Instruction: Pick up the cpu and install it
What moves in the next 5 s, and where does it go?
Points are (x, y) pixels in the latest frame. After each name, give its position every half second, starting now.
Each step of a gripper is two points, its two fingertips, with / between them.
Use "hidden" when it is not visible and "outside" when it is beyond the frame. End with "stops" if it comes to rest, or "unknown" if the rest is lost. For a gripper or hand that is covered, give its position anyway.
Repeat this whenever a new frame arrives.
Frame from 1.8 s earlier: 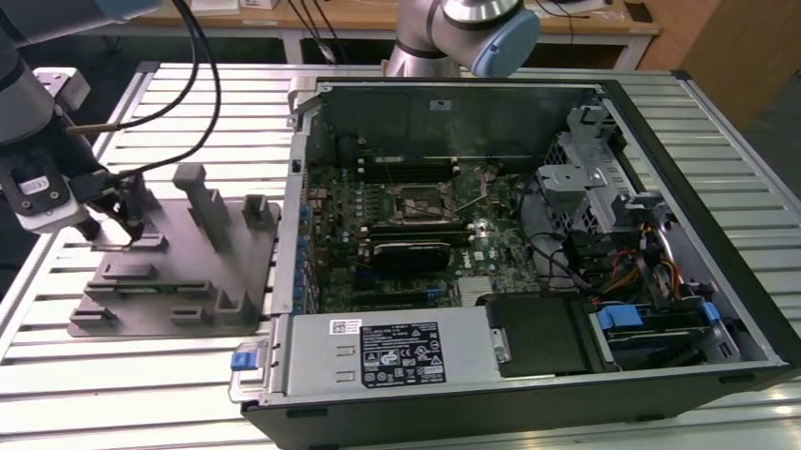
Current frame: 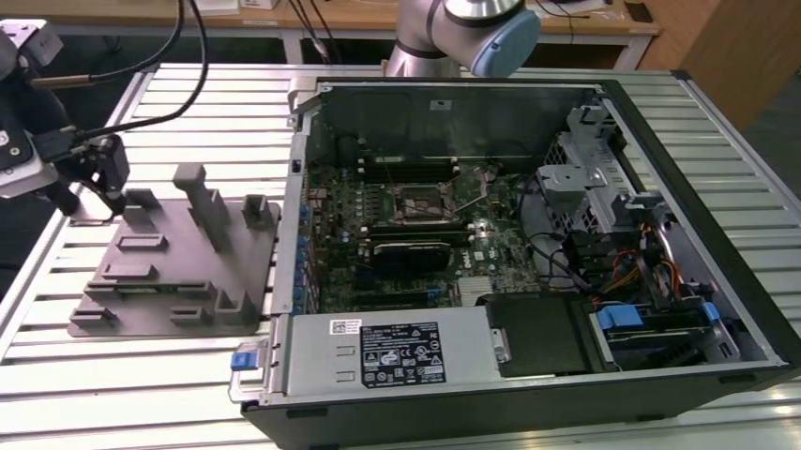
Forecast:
silver square CPU: (93, 210) (86, 202) (80, 193) (72, 185) (65, 177) (58, 169) (48, 157) (36, 143) (24, 127) (22, 122) (24, 121)
gripper: (124, 216)/(84, 217) (119, 209)/(79, 210) (114, 202)/(73, 203) (108, 194)/(66, 195) (103, 186)/(59, 186) (97, 177)/(52, 178) (89, 166)/(44, 167) (80, 153)/(33, 154) (69, 137)/(20, 138) (63, 128)/(13, 129) (63, 128)/(13, 129)

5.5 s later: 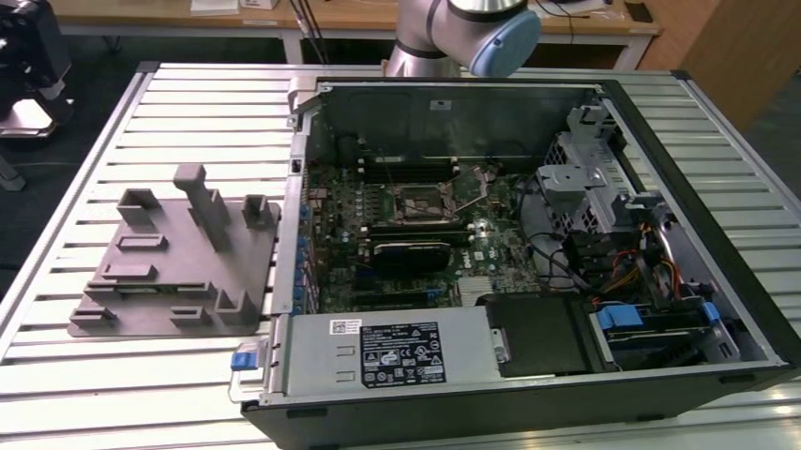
silver square CPU: (25, 119) (37, 119) (54, 119) (71, 119) (84, 118) (96, 117) (110, 117) (126, 116) (141, 116) (155, 116) (170, 116)
gripper: (69, 128)/(19, 129) (79, 128)/(29, 129) (98, 128)/(48, 128) (112, 128)/(63, 128) (123, 128)/(74, 128) (135, 128)/(86, 128) (147, 127)/(98, 128) (161, 127)/(112, 128) (177, 127)/(129, 128) (192, 127)/(144, 128) (204, 127)/(156, 127)

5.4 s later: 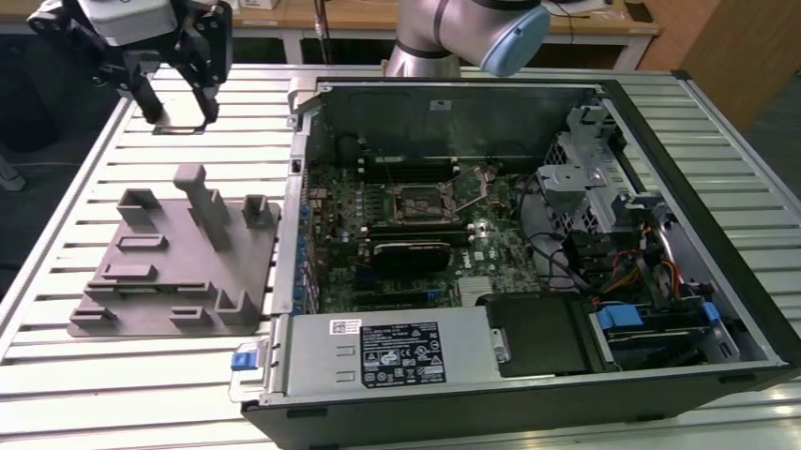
silver square CPU: (182, 116) (195, 116) (208, 116) (221, 115) (234, 115) (254, 114) (273, 114) (293, 113) (313, 113) (334, 111) (354, 111)
gripper: (214, 126)/(167, 127) (226, 126)/(179, 127) (239, 126)/(191, 126) (251, 126)/(204, 126) (264, 125)/(217, 126) (278, 125)/(231, 126) (296, 125)/(249, 126) (316, 124)/(271, 125) (337, 124)/(291, 124) (358, 123)/(313, 124) (379, 123)/(334, 123)

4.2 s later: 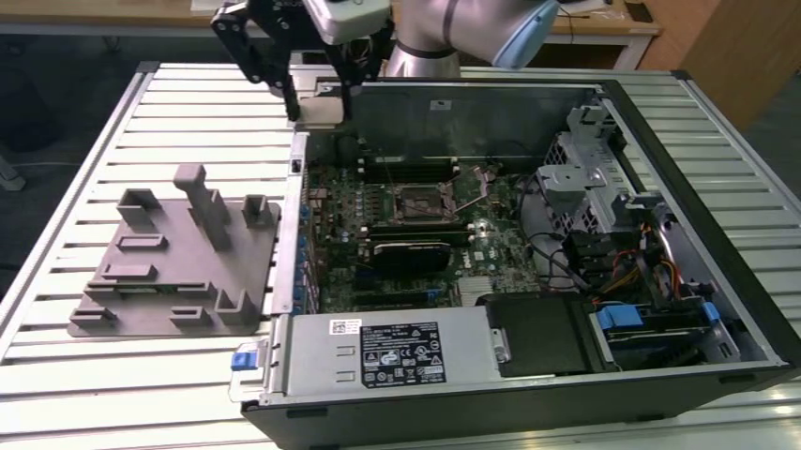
silver square CPU: (320, 112) (342, 111) (362, 111) (371, 117) (379, 123) (386, 130) (393, 137) (399, 144) (408, 149) (416, 154) (424, 160)
gripper: (346, 124)/(300, 124) (367, 123)/(322, 124) (386, 123)/(341, 123) (397, 126)/(353, 127) (402, 133)/(359, 133) (407, 139)/(365, 140) (413, 146)/(372, 147) (419, 152)/(378, 153) (426, 158)/(386, 159) (434, 163)/(395, 164) (442, 168)/(403, 168)

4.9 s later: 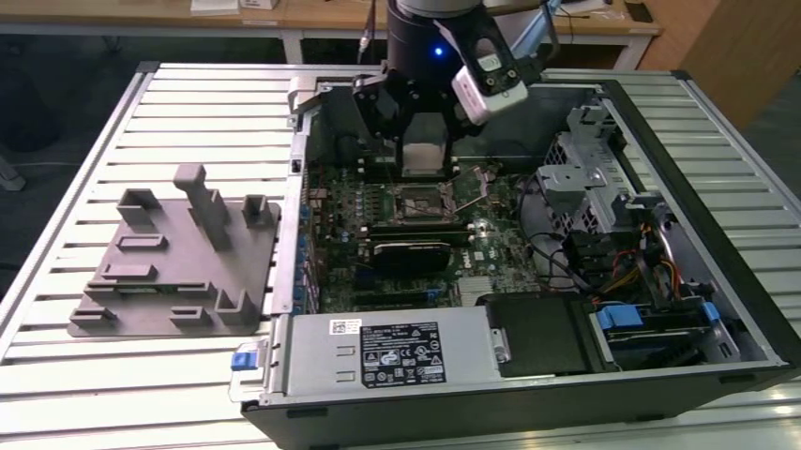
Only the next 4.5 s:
silver square CPU: (423, 159) (425, 163) (424, 168) (424, 171) (423, 174) (425, 176) stops
gripper: (441, 167)/(402, 167) (443, 172)/(405, 173) (442, 176)/(404, 177) (441, 180)/(404, 181) (440, 182)/(404, 183) (441, 184)/(405, 184) stops

